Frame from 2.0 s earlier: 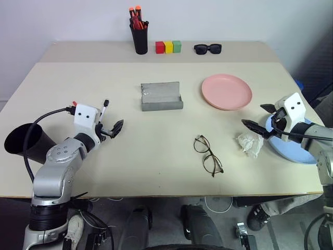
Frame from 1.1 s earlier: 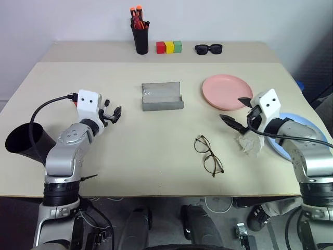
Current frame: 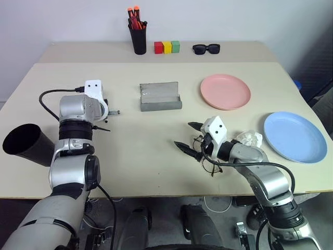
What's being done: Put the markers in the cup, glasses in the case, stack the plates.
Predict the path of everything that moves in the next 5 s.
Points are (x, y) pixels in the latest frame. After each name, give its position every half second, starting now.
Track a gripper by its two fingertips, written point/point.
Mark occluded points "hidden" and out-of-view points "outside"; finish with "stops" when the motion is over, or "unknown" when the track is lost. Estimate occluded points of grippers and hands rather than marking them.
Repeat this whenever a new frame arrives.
white marker with black cap: (102, 114) (37, 48) hidden (18, 132) hidden (34, 145) (34, 145) (34, 145) hidden hidden hidden
left gripper: (100, 111)/(105, 111) (38, 52)/(43, 50) (0, 97)/(0, 96) (5, 116)/(9, 114) (0, 128)/(19, 109) (67, 106)/(98, 95) (74, 116)/(95, 106) (63, 109)/(67, 107) (2, 110)/(7, 108) (2, 127)/(6, 125) (5, 131)/(9, 128)
right gripper: (174, 142)/(187, 123) (162, 136)/(176, 117) (157, 137)/(170, 117) (157, 138)/(169, 118) (156, 139)/(168, 118) (146, 144)/(157, 124) (145, 141)/(157, 122) (147, 141)/(158, 123) (145, 147)/(152, 127) (143, 152)/(148, 131) (142, 152)/(148, 132)

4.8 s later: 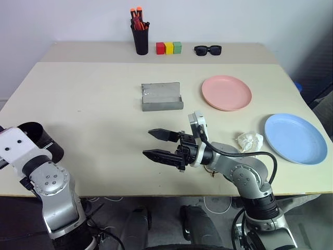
red and black marker: hidden (9, 129) (27, 135) hidden hidden (30, 143) stops
gray glasses case: (162, 97) (162, 97) (162, 97) (162, 97) (162, 97) (162, 97) (162, 98) (163, 102) (165, 116) (166, 125) (166, 125)
left gripper: (3, 131)/(7, 129) (8, 130)/(12, 127) (2, 135)/(16, 118) (21, 127)/(35, 110) (72, 113)/(86, 106) (124, 98)/(138, 102) (150, 99)/(161, 110) (157, 110)/(163, 117) (160, 125)/(162, 130) (160, 136)/(163, 147) (159, 148)/(163, 163)
right gripper: (143, 152)/(148, 132) (142, 152)/(147, 132) (142, 152)/(147, 132) (144, 151)/(150, 130) (150, 145)/(158, 124) (156, 140)/(166, 118) (176, 141)/(189, 120) (188, 143)/(202, 122) (189, 146)/(201, 125) (197, 150)/(210, 132) (206, 154)/(218, 142)

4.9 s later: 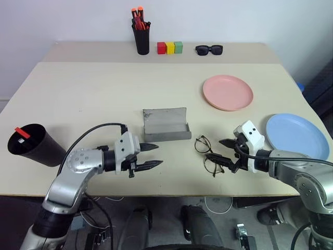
round thin-framed eyeglasses: (209, 155) (209, 155) (210, 155) (210, 155) (210, 155) (204, 135) (191, 126) (168, 130) (166, 131) stops
left gripper: (159, 146)/(163, 161) (158, 152)/(162, 167) (157, 154)/(162, 168) (158, 150)/(163, 164) (162, 149)/(167, 164) (155, 148)/(161, 161) (149, 148)/(155, 160) (141, 149)/(149, 160) (135, 127)/(138, 131) (144, 118)/(147, 121) (154, 109)/(156, 111)
right gripper: (205, 155)/(219, 141) (208, 152)/(214, 145) (209, 151)/(213, 145) (208, 152)/(217, 140) (209, 155)/(215, 148) (201, 136)/(205, 131) (188, 127)/(189, 124) (166, 133)/(167, 129) (170, 124)/(170, 105) (182, 132)/(187, 114) (195, 140)/(205, 124)

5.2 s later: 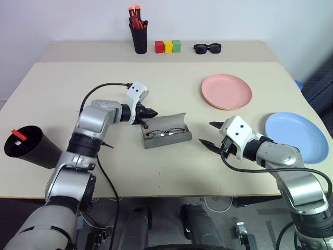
pink plate: (227, 92) (227, 92) (227, 92) (234, 86) (288, 104) (302, 119) (300, 127) (299, 134) stops
crumpled white tissue: (250, 143) (250, 143) (250, 143) (250, 143) (250, 143) (251, 143) (251, 143) (251, 143) (288, 115) (298, 142) hidden
left gripper: (157, 111)/(158, 114) (162, 137)/(163, 141) (166, 138)/(167, 141) (168, 137)/(169, 140) (184, 140)/(185, 143) (192, 140)/(193, 143) (192, 140)/(193, 144) (192, 141)/(193, 144) (194, 142)/(195, 145) (184, 133)/(185, 136) (120, 108)/(123, 109)
right gripper: (198, 139)/(209, 123) (201, 128)/(212, 114) (216, 111)/(223, 103) (228, 106)/(232, 100) (276, 127)/(279, 122) (280, 136)/(283, 132) (267, 137)/(269, 133) (253, 137)/(256, 135) (290, 111)/(292, 108) (281, 121)/(302, 111) (232, 116)/(249, 102)

